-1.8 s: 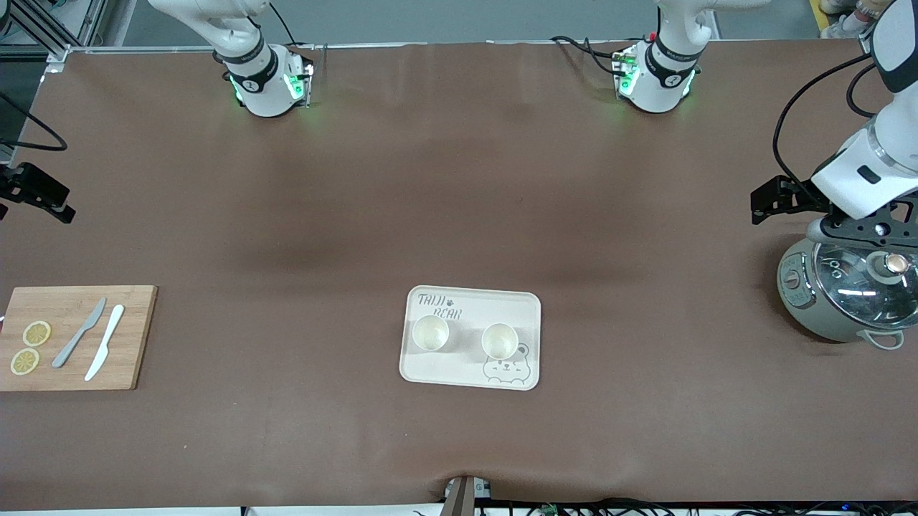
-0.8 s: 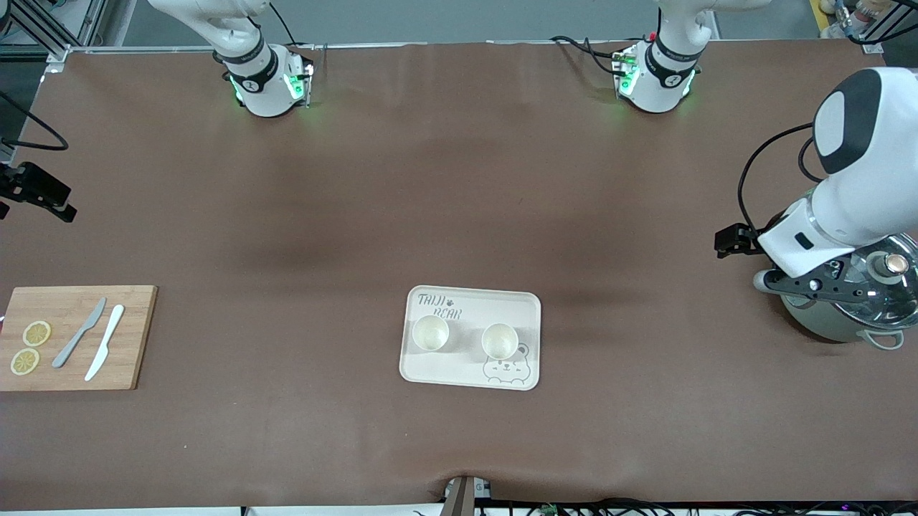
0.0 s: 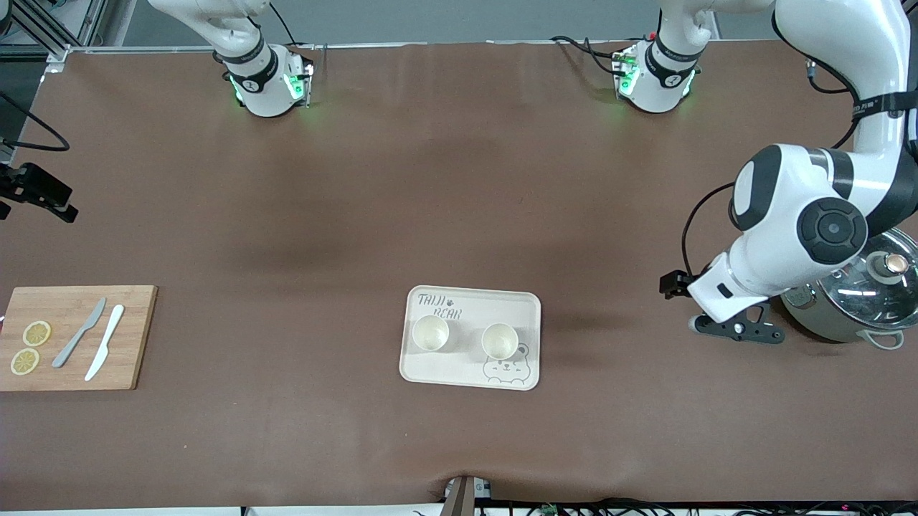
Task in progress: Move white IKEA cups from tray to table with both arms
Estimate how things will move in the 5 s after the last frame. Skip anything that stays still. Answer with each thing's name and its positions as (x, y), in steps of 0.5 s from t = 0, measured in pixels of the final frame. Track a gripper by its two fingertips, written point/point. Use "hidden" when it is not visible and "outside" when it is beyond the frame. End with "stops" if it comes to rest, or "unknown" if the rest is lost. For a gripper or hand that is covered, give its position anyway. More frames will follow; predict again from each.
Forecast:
white cup: (499, 341) (499, 341) (499, 341) (499, 341) (499, 341) (499, 341) (499, 341) (499, 341) (508, 345) (529, 351) (576, 348)
robot's left gripper: (669, 295)/(718, 303) (629, 309)/(675, 309) (541, 315)/(583, 312) (511, 323)/(551, 319) (511, 333)/(551, 328) (509, 339)/(549, 334) (500, 341)/(539, 337) (493, 343)/(530, 338) (509, 346)/(518, 344) (541, 357)/(542, 357) (576, 351)/(577, 351)

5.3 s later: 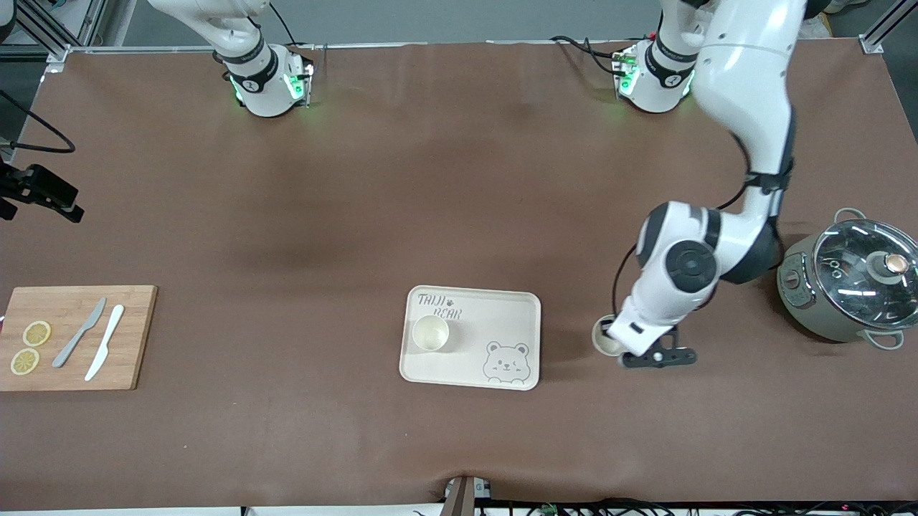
white cup: (611, 335) (647, 317) (654, 309) (649, 307) stops
robot's left gripper: (620, 339)/(622, 339) (664, 323)/(665, 323) (660, 315)/(662, 315) (658, 314)/(659, 314) (655, 312)/(656, 313) (653, 312)/(655, 312) (653, 312)/(654, 312) (651, 311)/(652, 311) (644, 311)/(661, 314) (643, 314)/(682, 320) (660, 313)/(702, 319)

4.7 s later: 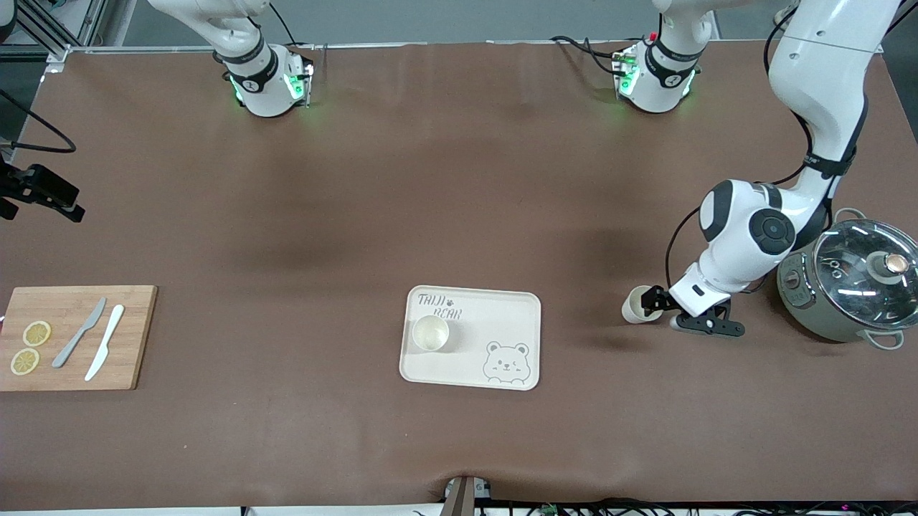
robot's left gripper: (648, 313)/(687, 319) (668, 313)/(712, 316) (711, 317)/(760, 310) (741, 311)/(792, 308) (717, 309)/(768, 308) (716, 311)/(766, 308) (729, 314)/(779, 309) (718, 313)/(768, 310) (716, 316)/(765, 312) (699, 305)/(751, 304) (721, 291)/(775, 293)
robot's right gripper: (16, 214)/(78, 217) (16, 214)/(78, 217) (16, 214)/(78, 217) (16, 214)/(78, 217) (16, 214)/(78, 217) (16, 214)/(78, 217) (16, 214)/(78, 217) (16, 214)/(78, 217) (15, 214)/(78, 217) (28, 217)/(90, 218) (213, 259)/(264, 264)

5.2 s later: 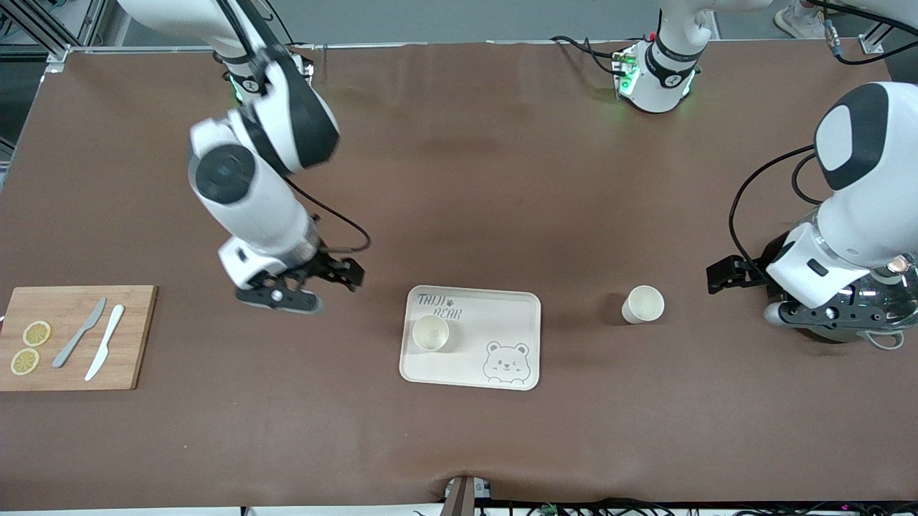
white cup: (430, 333) (430, 333) (430, 333) (430, 333) (430, 333) (429, 331) (430, 329) (374, 308) (258, 288) (228, 295) (232, 303)
robot's left gripper: (711, 289)/(765, 292) (712, 289)/(766, 292) (721, 289)/(777, 294) (719, 290)/(775, 296) (729, 306)/(785, 311) (730, 306)/(787, 311) (729, 306)/(786, 311) (731, 306)/(788, 311) (725, 304)/(783, 310) (708, 297)/(765, 303) (699, 294)/(755, 301)
robot's right gripper: (307, 281)/(353, 287) (373, 312)/(414, 318) (383, 321)/(422, 327) (390, 324)/(428, 330) (395, 322)/(434, 326) (406, 325)/(425, 327) (416, 328)/(418, 328) (374, 314)/(375, 314) (227, 291)/(228, 290) (216, 303)/(217, 302) (217, 314)/(219, 313)

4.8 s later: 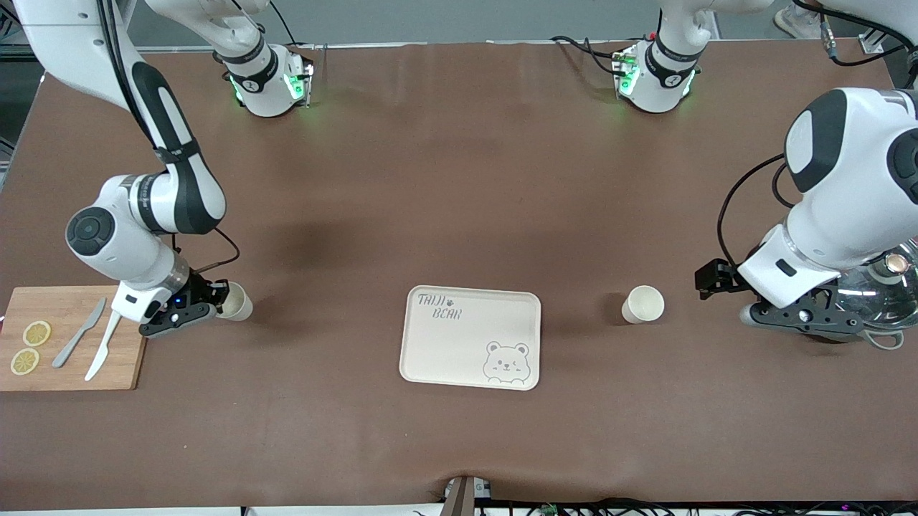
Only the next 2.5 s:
robot's right gripper: (216, 310)/(217, 309) (224, 320)/(226, 319) (224, 325)/(233, 321) (151, 311)/(192, 298) (51, 201)/(108, 193) (40, 167)/(97, 163)

